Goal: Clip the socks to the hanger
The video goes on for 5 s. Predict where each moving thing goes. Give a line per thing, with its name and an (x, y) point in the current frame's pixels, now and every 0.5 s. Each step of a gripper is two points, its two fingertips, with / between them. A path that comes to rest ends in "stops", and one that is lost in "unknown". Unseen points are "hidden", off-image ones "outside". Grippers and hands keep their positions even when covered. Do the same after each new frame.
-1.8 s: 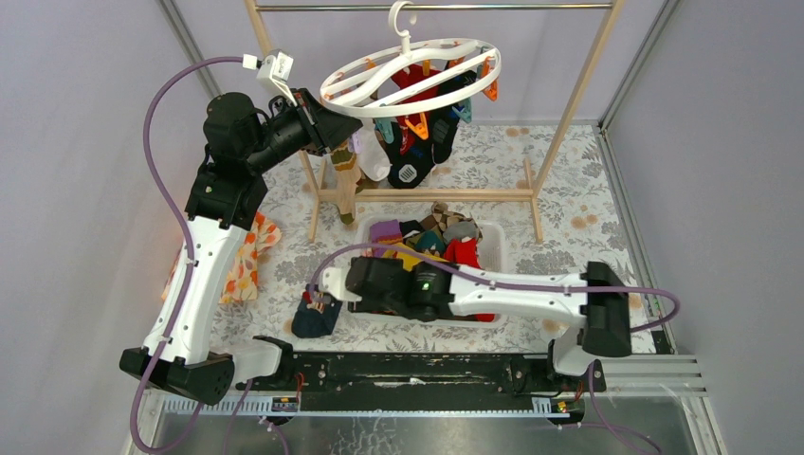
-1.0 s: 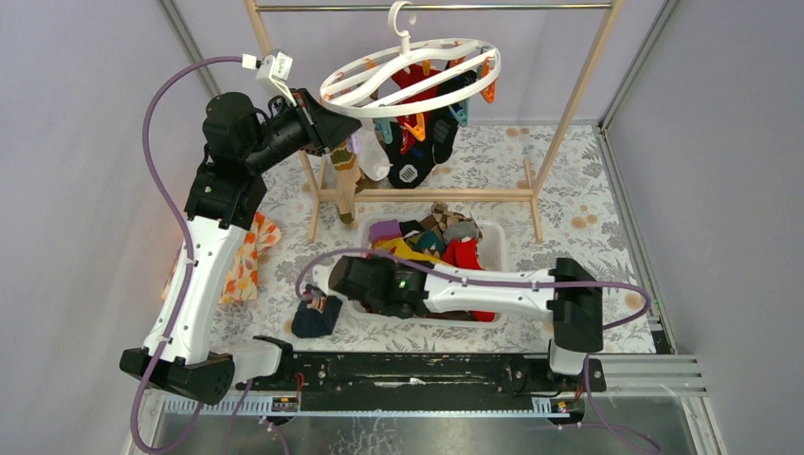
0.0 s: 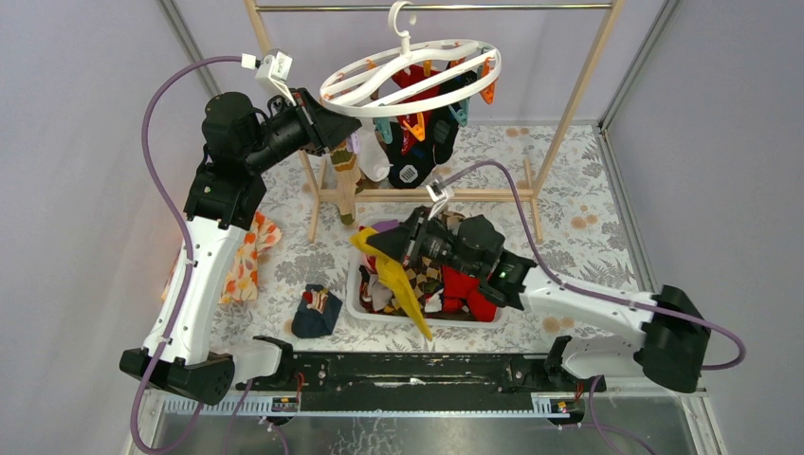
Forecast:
yellow sock: (394, 277) (411, 282) (412, 277) (394, 246) (370, 197) (372, 202) (371, 199) (370, 196) (367, 191) (368, 185) (369, 183)
robot's right gripper: (369, 238)/(369, 238) (403, 233)/(407, 236) (403, 229)/(403, 229) (382, 191)/(382, 191) (369, 168)/(369, 168) (369, 167)/(369, 167) (370, 166)/(370, 166) (371, 157)/(371, 157) stops

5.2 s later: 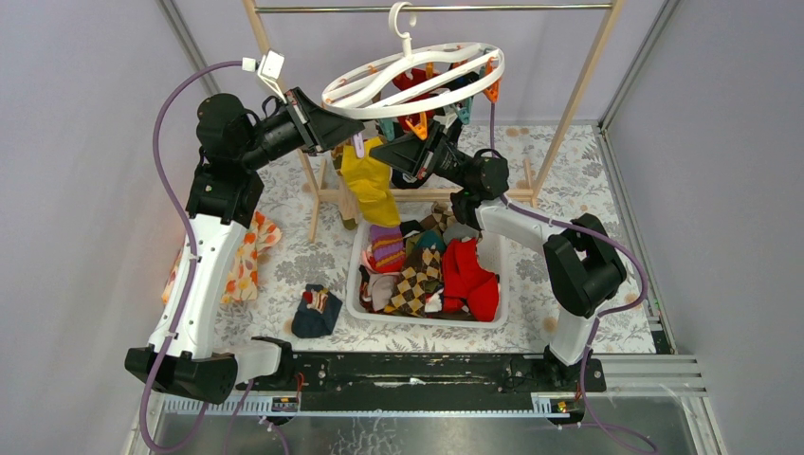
yellow sock: (369, 182) (369, 182) (364, 183) (358, 183) (355, 180) (346, 178) (334, 173) (332, 175) (334, 176) (337, 172) (340, 169)
robot's left gripper: (362, 124)/(363, 124) (355, 125)/(369, 124) (351, 153)/(358, 154) (348, 146)/(348, 146) (340, 144)/(340, 144) (326, 143)/(326, 143) (319, 137)/(319, 137) (318, 138)/(318, 138) (317, 138)/(317, 138) (305, 133)/(323, 136) (329, 119)/(346, 121)
robot's right gripper: (370, 150)/(370, 150) (370, 149)/(370, 149) (370, 148)/(368, 147) (389, 156)/(390, 154) (383, 140)/(391, 134) (371, 131)/(375, 126) (338, 149)/(355, 138) (356, 141)/(378, 132) (360, 125)/(377, 118) (357, 130)/(362, 127) (347, 137)/(353, 134)

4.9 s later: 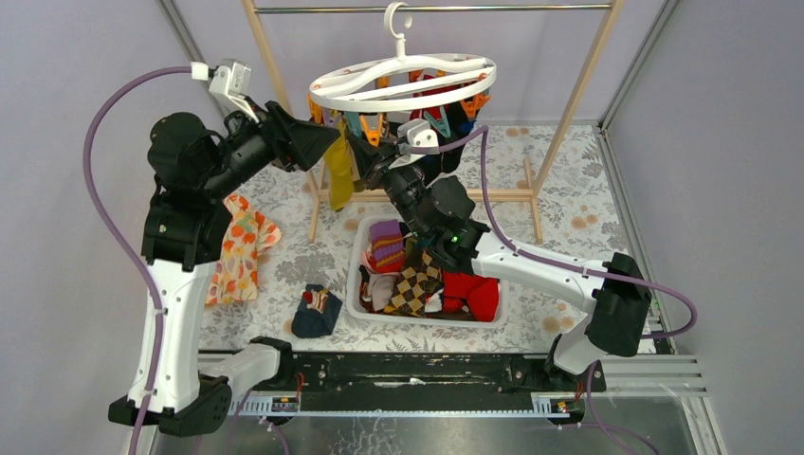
yellow sock: (339, 168) (341, 170) (330, 182) (333, 177) (335, 165) (334, 171) stops
red sock with white face decoration: (472, 282) (472, 282) (472, 282) (472, 282) (472, 282) (472, 282) (472, 282) (459, 255) (415, 252) (411, 273) (416, 283)
robot's left gripper: (318, 123)/(338, 127) (337, 115)/(351, 115) (345, 119)/(356, 118) (352, 112)/(352, 112) (349, 114)/(350, 114) stops
robot's right gripper: (351, 135)/(356, 132) (343, 139)/(348, 136) (343, 139)/(348, 137) (334, 158)/(370, 141) (416, 199)/(453, 195) (447, 244)/(474, 242) (463, 253)/(464, 253) (454, 214)/(454, 214) (403, 225)/(403, 225) (421, 242)/(421, 242) (426, 234)/(432, 240)

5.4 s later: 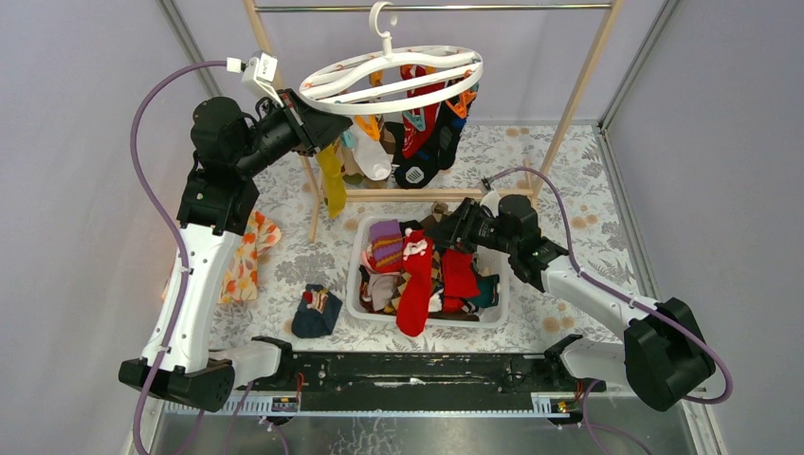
red sock with white face decoration: (415, 282) (418, 272) (393, 209) (373, 198) (367, 194) (363, 191) (362, 186) (366, 185) (367, 183) (373, 177) (378, 171)
robot's left gripper: (348, 118)/(349, 118) (348, 119)/(350, 119) (356, 123)/(357, 123) (362, 124)/(363, 124) (362, 126)/(362, 126) (361, 125)/(362, 125) (362, 126)/(362, 126) (358, 129)/(368, 128) (346, 140)/(362, 142) (345, 154)/(359, 158) (344, 153)/(357, 158)
robot's right gripper: (424, 233)/(429, 237) (418, 217)/(418, 217) (398, 176)/(398, 176) (376, 162)/(376, 162) (373, 156)/(373, 156) (365, 153)/(365, 153) (364, 146)/(364, 146) (366, 146)/(366, 146) (373, 154)/(366, 153) (390, 167)/(390, 162) (404, 138)/(404, 131)

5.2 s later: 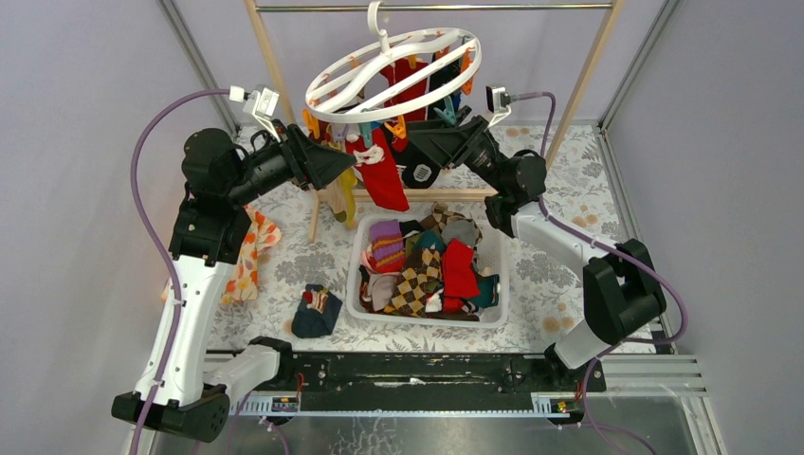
yellow sock: (345, 182) (342, 181) (335, 177) (334, 175) (338, 178) (340, 178) (336, 177) (331, 172) (333, 170) stops
red sock with white face decoration: (379, 170) (374, 169) (363, 170) (365, 170) (367, 171) (368, 172) (368, 169) (360, 168) (356, 163) (358, 167) (361, 170)
robot's left gripper: (344, 152)/(357, 156) (343, 146)/(356, 150) (343, 142)/(355, 146) (344, 139)/(355, 142) (344, 138)/(354, 141) (342, 136)/(353, 139) stops
robot's right gripper: (408, 132)/(405, 124) (401, 137)/(392, 128) (381, 143)/(377, 132) (364, 145)/(362, 136) (375, 146)/(372, 133) (382, 142)/(378, 132) (379, 144)/(379, 134) (363, 152)/(374, 139) (379, 179)/(393, 166) (389, 153)/(389, 153) (369, 153)/(377, 140)

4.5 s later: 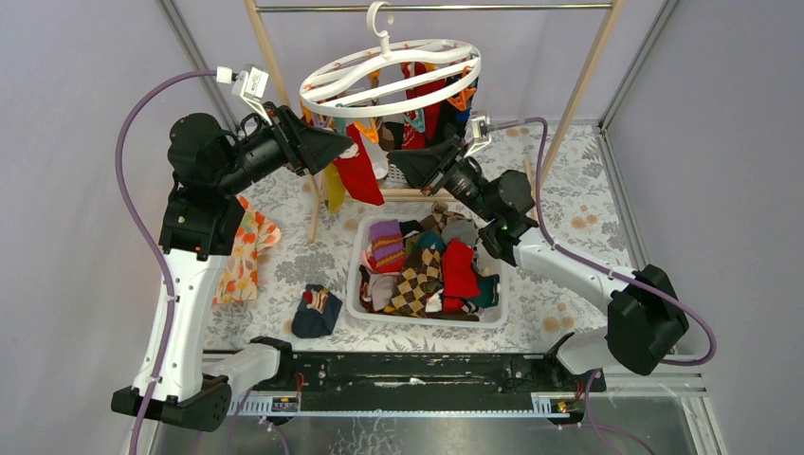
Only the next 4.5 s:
red sock with white face decoration: (358, 167) (361, 170) (361, 169) (359, 168) (356, 166) (346, 164) (341, 173) stops
robot's left gripper: (340, 133)/(352, 136) (340, 132)/(351, 136) (340, 131)/(350, 135) (339, 131)/(350, 135) (337, 130)/(349, 133) (328, 129)/(346, 127) (330, 130)/(343, 124) stops
robot's right gripper: (389, 153)/(389, 153) (369, 153)/(377, 140) (370, 144)/(374, 134) (372, 137)/(373, 129) (368, 134)/(368, 132) (349, 143)/(352, 140) (340, 141)/(344, 139) (335, 141)/(341, 137) (381, 189)/(411, 177) (433, 239)/(464, 234)

